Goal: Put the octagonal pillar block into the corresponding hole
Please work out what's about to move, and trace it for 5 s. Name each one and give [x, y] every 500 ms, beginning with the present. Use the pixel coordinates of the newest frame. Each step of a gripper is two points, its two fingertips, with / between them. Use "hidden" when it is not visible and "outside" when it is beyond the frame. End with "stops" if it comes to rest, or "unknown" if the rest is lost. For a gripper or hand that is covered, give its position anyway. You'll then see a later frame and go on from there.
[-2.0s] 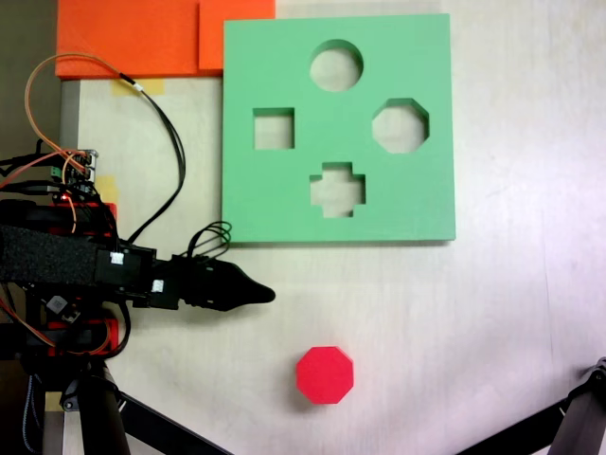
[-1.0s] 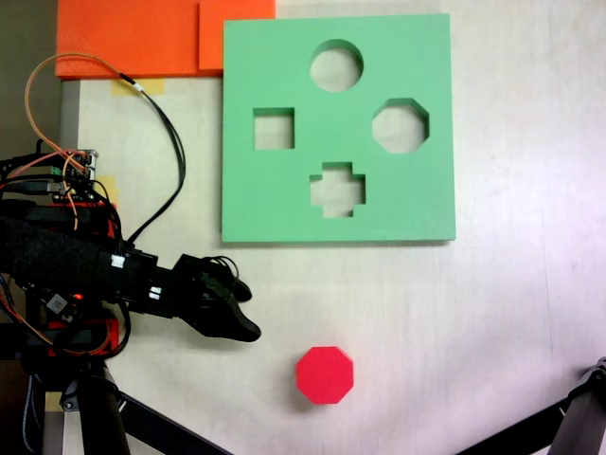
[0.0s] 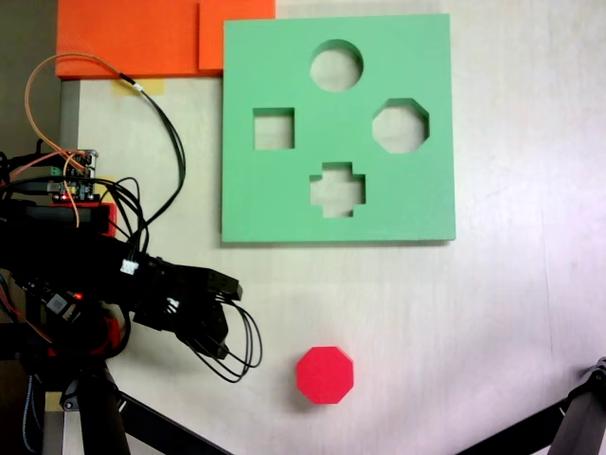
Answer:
red octagonal pillar block: [325, 375] [325, 375] [325, 375] [325, 375] [325, 375] [325, 375] [329, 358] [331, 270] [340, 182] [373, 155] [392, 133]
gripper: [238, 339]/[206, 295] [282, 373]/[235, 308] [343, 402]/[284, 322] [349, 400]/[292, 325] [334, 386]/[291, 330] [328, 385]/[288, 331] [334, 375]/[292, 321] [354, 279]/[297, 238] [355, 205]/[294, 175] [397, 183]/[338, 153] [419, 151]/[360, 124]

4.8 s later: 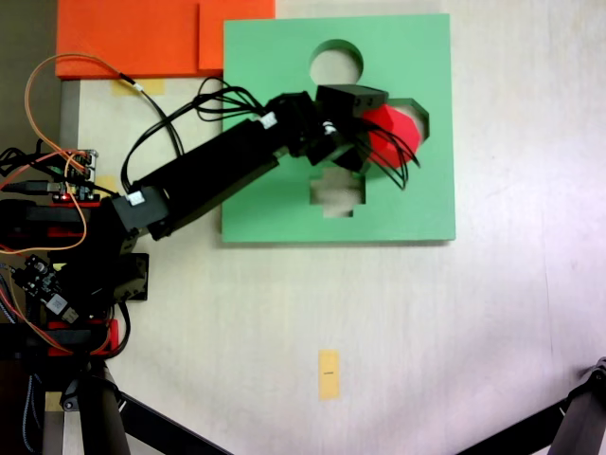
red octagonal pillar block: [388, 136] [397, 130] [394, 129] [391, 127] [391, 125] [397, 122] [399, 118] stops
gripper: [410, 157]/[351, 131] [418, 149]/[359, 124] [419, 141]/[359, 118] [412, 140]/[351, 118] [409, 143]/[347, 124] [418, 138]/[357, 120] [421, 136]/[360, 119] [414, 132]/[353, 117] [423, 133]/[362, 117] [428, 136]/[368, 119] [443, 148]/[383, 128]

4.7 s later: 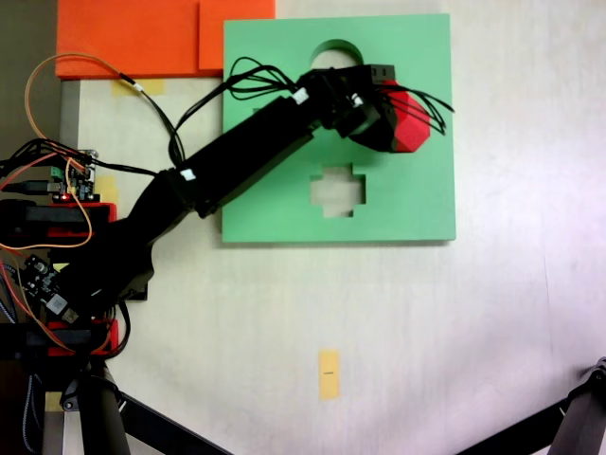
gripper: [430, 137]/[370, 120] [444, 149]/[385, 128] [428, 144]/[368, 128] [428, 143]/[367, 128] [449, 149]/[361, 127] [442, 139]/[333, 114] [323, 218]/[257, 193] [271, 288]/[213, 270] [272, 290]/[233, 281] stops

